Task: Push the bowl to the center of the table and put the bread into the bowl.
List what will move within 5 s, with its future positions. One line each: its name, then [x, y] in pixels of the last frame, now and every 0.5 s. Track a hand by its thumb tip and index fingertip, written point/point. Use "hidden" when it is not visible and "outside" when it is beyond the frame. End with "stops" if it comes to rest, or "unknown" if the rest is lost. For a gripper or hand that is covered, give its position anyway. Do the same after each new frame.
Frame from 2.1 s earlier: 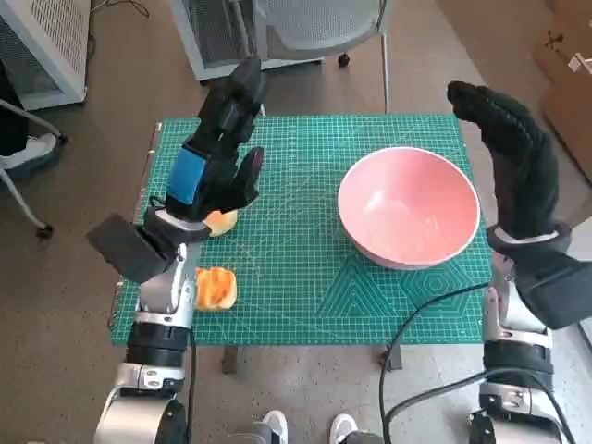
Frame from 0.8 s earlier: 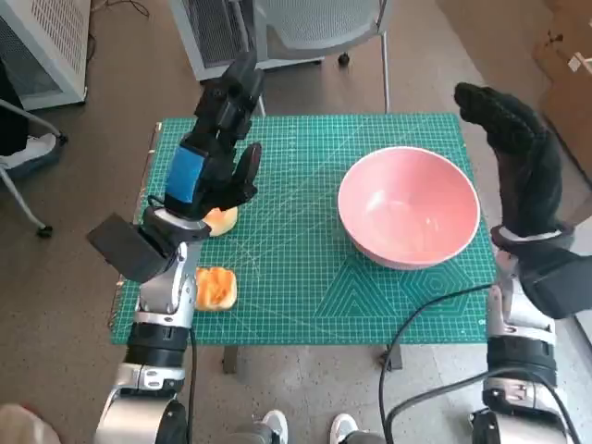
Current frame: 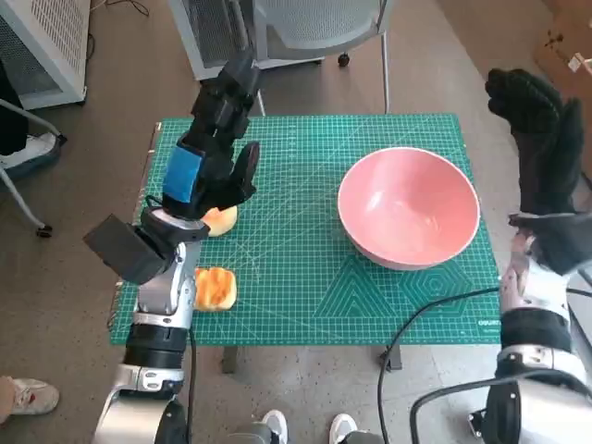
pink bowl: [409, 208] [409, 208] [409, 208] [409, 208] [409, 208] [409, 208] [408, 208] [402, 207] [391, 207] [381, 206] [371, 206]
left robot hand: [253, 143]/[250, 51] [250, 145]/[246, 51] [247, 147]/[241, 52] [242, 146]/[235, 52] [237, 146]/[227, 54] [235, 147]/[224, 55] [231, 149]/[218, 58] [226, 151]/[213, 60] [221, 152]/[208, 62] [218, 154]/[204, 64] [216, 153]/[202, 63]
right robot hand: [574, 101]/[492, 75] [576, 108]/[506, 92] [578, 116]/[520, 108] [571, 122]/[517, 118] [561, 130]/[511, 127] [543, 133]/[494, 130] [529, 133]/[482, 131] [517, 132]/[470, 131] [503, 131]/[457, 130] [491, 130]/[446, 129] [480, 128]/[435, 127]

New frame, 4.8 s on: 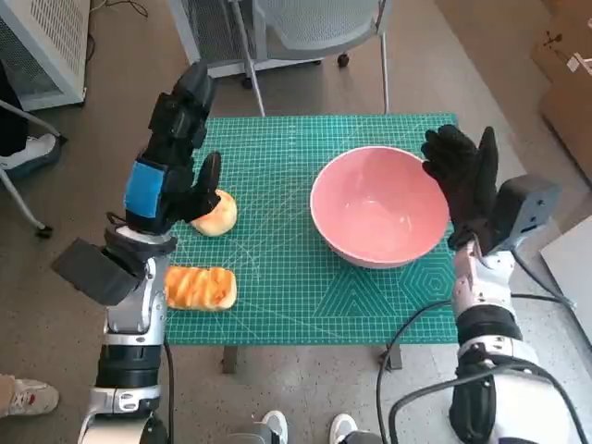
pink bowl: [379, 206] [358, 206] [340, 206] stops
left robot hand: [216, 153]/[202, 63] [216, 154]/[202, 63] [217, 155]/[202, 64] [218, 156]/[203, 65] [220, 157]/[205, 67] [227, 159]/[211, 70] [236, 158]/[222, 66] [243, 179]/[239, 78] [215, 243]/[222, 139] [205, 273]/[221, 179] [203, 291]/[228, 212]
right robot hand: [489, 129]/[444, 128] [466, 127]/[422, 127] [447, 124]/[403, 124] [450, 114]/[401, 110] [485, 97]/[426, 83] [524, 95]/[438, 68] [548, 123]/[443, 85] [562, 126]/[451, 87] [565, 125]/[453, 87] [559, 123]/[449, 88] [552, 121]/[443, 89]

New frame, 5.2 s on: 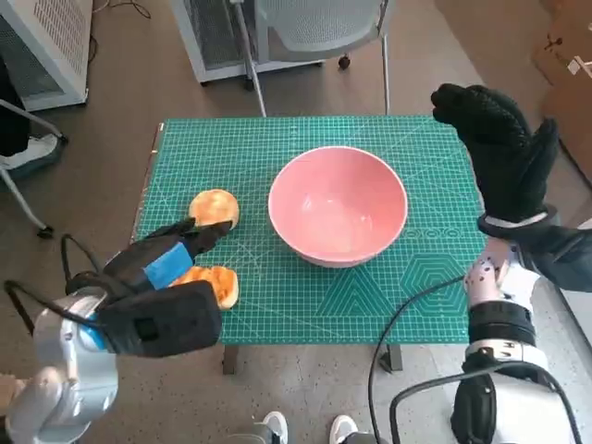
left robot hand: [202, 298]/[230, 225] [205, 302]/[228, 234] [209, 306]/[225, 244] [213, 309]/[221, 259] [211, 310]/[220, 266] [210, 298]/[224, 264] [211, 277]/[229, 251] [216, 241]/[238, 220] [215, 266]/[240, 225] [206, 297]/[236, 224] [207, 313]/[234, 232]
right robot hand: [549, 120]/[440, 90] [555, 120]/[444, 89] [561, 120]/[449, 88] [568, 120]/[451, 86] [566, 119]/[449, 87] [566, 120]/[448, 88] [566, 120]/[448, 88] [568, 119]/[450, 87] [574, 123]/[453, 90] stops

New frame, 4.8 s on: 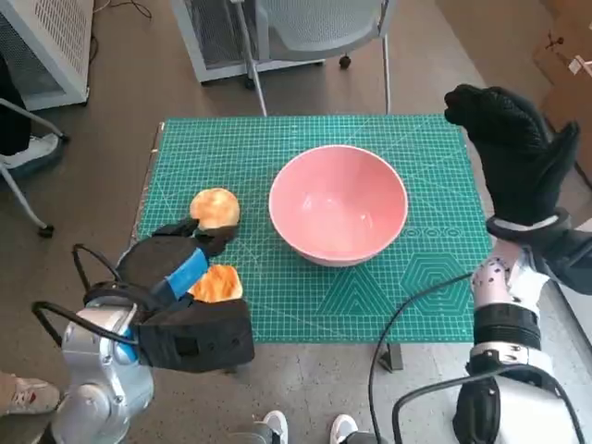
oblong striped bread: [204, 292] [204, 292] [203, 287] [202, 279] [199, 277] [196, 273] [199, 241] [221, 197] [265, 162] [330, 156] [352, 169]
left robot hand: [205, 314]/[236, 230] [211, 312]/[232, 235] [214, 306]/[229, 237] [216, 297]/[226, 238] [218, 293]/[227, 248] [219, 290]/[233, 255] [219, 264]/[242, 221] [234, 223]/[270, 173] [273, 188]/[315, 139] [341, 180]/[379, 137] [366, 188]/[406, 145]
right robot hand: [574, 123]/[453, 91] [570, 125]/[451, 93] [571, 125]/[451, 93] [574, 124]/[452, 91] [575, 123]/[453, 91] [575, 123]/[453, 91] [572, 123]/[451, 92] [570, 122]/[450, 92] [571, 121]/[450, 90] [577, 126]/[455, 91] [583, 138]/[463, 99]

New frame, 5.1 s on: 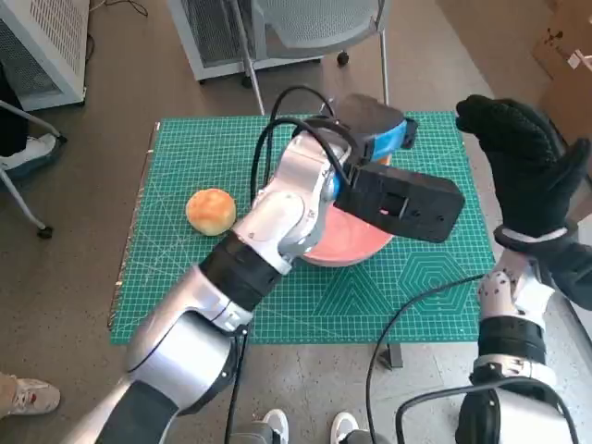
oblong striped bread: [353, 172] [345, 183] [339, 207] [336, 228] [337, 213] [344, 208] stops
left robot hand: [368, 191]/[409, 146] [364, 193]/[400, 151] [361, 196]/[397, 133] [353, 194]/[400, 123] [302, 186]/[353, 107] [208, 177]/[249, 90] [189, 188]/[226, 111] [199, 208]/[228, 135] [213, 223]/[233, 153] [227, 237]/[238, 169] [224, 235]/[234, 174]
right robot hand: [584, 141]/[464, 101] [586, 143]/[467, 103] [581, 141]/[463, 102] [573, 140]/[457, 104] [566, 139]/[451, 104] [563, 137]/[448, 104] [554, 135]/[440, 104] [549, 133]/[435, 104] [554, 131]/[438, 104] [561, 130]/[444, 103] [563, 130]/[444, 101]

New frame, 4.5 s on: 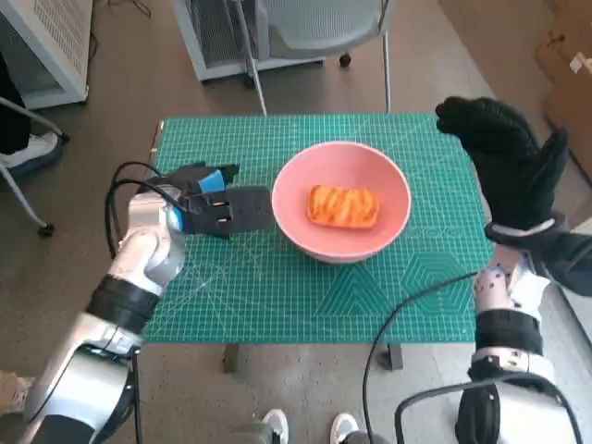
round bread bun: hidden hidden hidden [211, 211] [213, 208] [209, 181] [222, 143] [252, 129] [301, 149] [350, 170] [348, 175]
left robot hand: [227, 237]/[238, 169] [224, 235]/[234, 174] [222, 233]/[230, 179] [219, 231]/[226, 183] [220, 228]/[228, 182] [215, 203]/[228, 159] [217, 169]/[240, 119] [231, 163]/[265, 89] [285, 179]/[321, 118] [339, 194]/[376, 148] [335, 197]/[370, 148]

